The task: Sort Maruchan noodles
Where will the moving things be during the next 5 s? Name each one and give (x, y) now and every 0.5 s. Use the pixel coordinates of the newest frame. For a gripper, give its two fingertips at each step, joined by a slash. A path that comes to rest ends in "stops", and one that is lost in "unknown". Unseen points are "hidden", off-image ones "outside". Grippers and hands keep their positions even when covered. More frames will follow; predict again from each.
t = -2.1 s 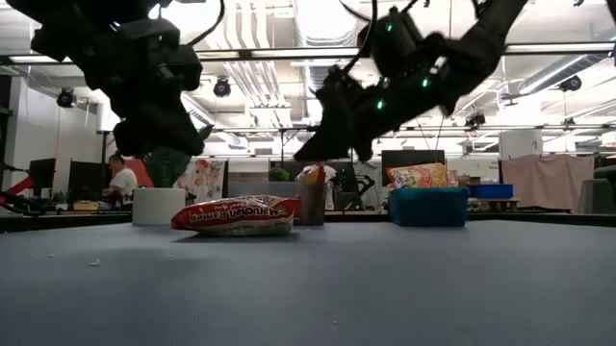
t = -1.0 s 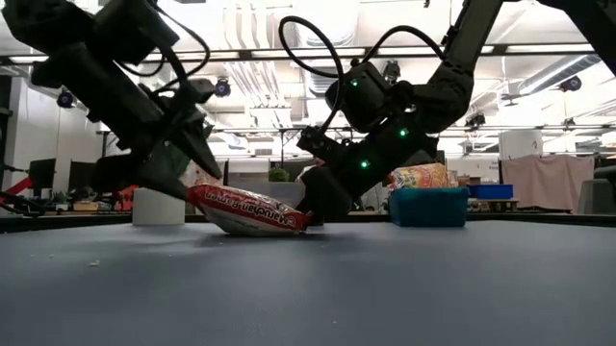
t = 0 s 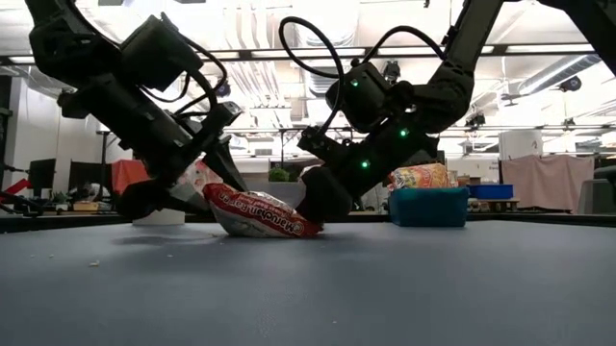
red Maruchan ramen packet: (260, 212) (261, 206) (261, 199) (262, 192) (284, 200) (288, 208) (290, 212) (290, 211) (289, 171) (281, 150) (270, 155)
robot's left gripper: (225, 217)/(246, 195) (231, 209)/(241, 199) (231, 203)/(239, 194) (239, 152)/(244, 143) (258, 167)/(263, 158) (257, 193)/(273, 170) (268, 223)/(291, 191) (277, 215)/(288, 200) (286, 179)/(290, 171) (274, 125)/(277, 118) (262, 139)/(267, 136)
robot's right gripper: (284, 233)/(284, 233) (282, 226)/(283, 226) (283, 210)/(289, 210) (306, 185)/(313, 187) (294, 161)/(300, 167) (307, 189)/(311, 191) (309, 192)/(311, 193) (309, 192)/(310, 192) (313, 139)/(314, 140) (343, 40)/(343, 42) (350, 58)/(350, 59)

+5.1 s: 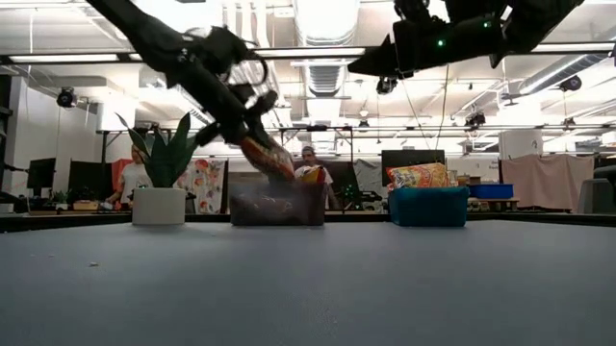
red Maruchan ramen packet: (268, 157) (275, 174) (270, 181) (266, 184) (266, 185) stops
robot's left gripper: (264, 147)/(269, 145) (273, 164)/(278, 162) (261, 158)/(274, 154) (263, 155)/(274, 153) (261, 175)/(267, 176) (267, 159)/(272, 159) (262, 183)/(267, 184) (268, 146)/(272, 146) (226, 75)/(226, 72) (168, 48)/(167, 44) (157, 68)/(156, 65)
robot's right gripper: (350, 62)/(350, 62) (352, 69)/(353, 70) (352, 70)/(353, 71) (352, 70)/(353, 70) (352, 70)/(353, 70) (352, 70)/(353, 70) (352, 70)/(353, 71) (354, 77)/(355, 77) (379, 89)/(379, 90) (421, 82)/(420, 83) (457, 70)/(456, 71)

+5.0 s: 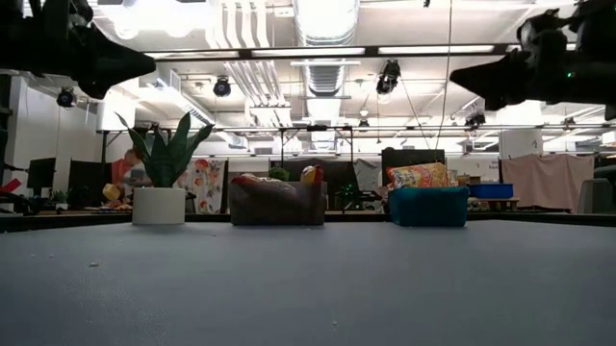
robot's right gripper: (457, 70)/(456, 71) (469, 57)/(468, 59) (497, 27)/(495, 29) (496, 32)/(493, 33) (492, 46)/(489, 48) (487, 87)/(485, 87) (487, 91)/(485, 91) (484, 95)/(483, 95) stops

